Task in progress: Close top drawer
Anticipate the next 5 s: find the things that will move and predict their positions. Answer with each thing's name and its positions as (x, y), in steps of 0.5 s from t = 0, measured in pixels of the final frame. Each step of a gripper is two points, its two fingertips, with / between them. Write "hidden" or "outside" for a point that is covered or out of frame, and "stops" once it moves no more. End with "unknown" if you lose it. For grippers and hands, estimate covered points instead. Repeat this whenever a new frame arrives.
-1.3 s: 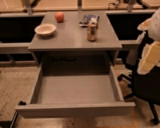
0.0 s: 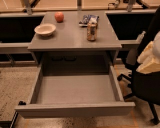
grey drawer: (76, 86) (76, 86) (76, 86) (76, 86) (76, 86) (76, 86) (76, 86) (76, 86) (76, 84) (76, 82) (76, 78)
robot gripper: (138, 61)/(137, 71) (137, 65)/(136, 70) (131, 75)/(131, 78) (123, 89)/(123, 92) (120, 94)/(120, 97) (118, 98)/(118, 101) (116, 105)/(117, 108) (114, 112)/(115, 115) (113, 112)/(114, 115) (113, 112)/(114, 115) (114, 104)/(114, 106)

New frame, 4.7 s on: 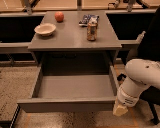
grey drawer: (76, 82) (76, 78) (76, 78) (75, 71) (75, 68) (75, 66) (75, 63) stops
robot gripper: (114, 112)/(114, 115) (113, 103)/(114, 106) (112, 101)/(113, 104) (111, 94)/(111, 97) (110, 93)/(111, 95) (106, 85)/(107, 87) (104, 80)/(104, 82) (102, 78)/(103, 80) (101, 74)/(102, 76) stops

